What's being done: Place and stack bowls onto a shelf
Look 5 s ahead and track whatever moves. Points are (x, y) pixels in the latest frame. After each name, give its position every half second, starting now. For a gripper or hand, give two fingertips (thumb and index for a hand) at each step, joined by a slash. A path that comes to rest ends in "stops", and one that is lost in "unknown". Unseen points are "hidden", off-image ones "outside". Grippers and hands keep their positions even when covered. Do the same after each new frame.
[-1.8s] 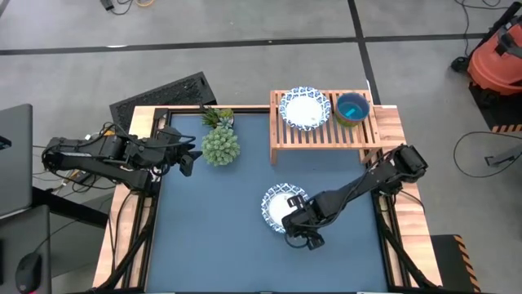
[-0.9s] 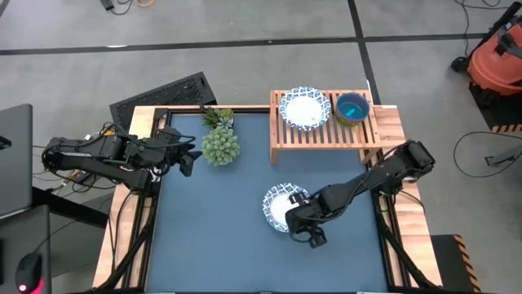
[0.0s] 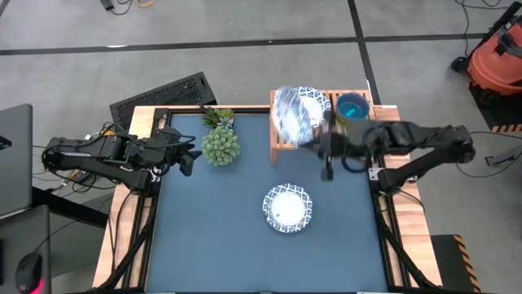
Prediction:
blue patterned white bowl: (292, 117) (309, 99) (306, 102) (307, 108) stops
blue patterned white bowl: (287, 208) (287, 208) (287, 208) (287, 208) (287, 208) (287, 208) (287, 208) (287, 208) (290, 207) (284, 212) (279, 139)
robot's right gripper: (297, 148)/(297, 148) (309, 123)/(309, 123) (307, 126)/(307, 124) (309, 124)/(311, 116) (302, 153)/(302, 142) (310, 209)/(306, 198) (309, 219)/(304, 209) (308, 227)/(303, 217) (309, 228)/(305, 221) (305, 225)/(304, 225) (294, 164)/(293, 163)

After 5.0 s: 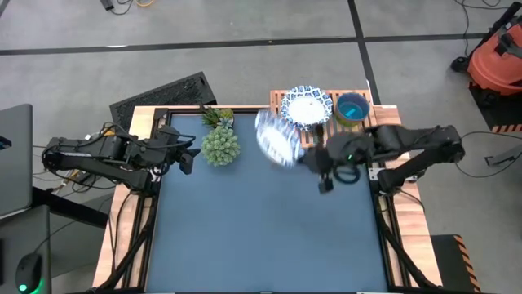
blue patterned white bowl: (279, 139) (298, 111) (305, 103) (307, 106) stops
robot's left gripper: (194, 145)/(201, 150) (194, 144)/(200, 149) (193, 142)/(200, 148) (193, 142)/(200, 147) (193, 142)/(200, 147) (194, 142)/(201, 147) (194, 142)/(201, 148) (184, 131)/(188, 139) (187, 154)/(187, 162) (194, 165)/(193, 173) (194, 167)/(194, 176)
robot's right gripper: (294, 164)/(293, 163) (313, 119)/(313, 118) (317, 123)/(317, 121) (320, 120)/(320, 114) (312, 119)/(313, 107) (315, 110)/(319, 99) (355, 125)/(357, 113) (348, 148)/(348, 137) (338, 161)/(338, 150) (331, 172)/(329, 162) (326, 176)/(325, 167)

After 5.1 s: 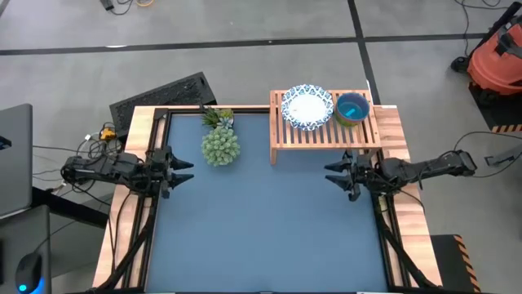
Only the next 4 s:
human hand: outside outside outside outside (7, 270)/(27, 265) (16, 260)/(37, 257) (21, 261)/(40, 259) stops
robot's left gripper: (194, 168)/(194, 176) (199, 171)/(199, 179) (202, 182)/(201, 190) stops

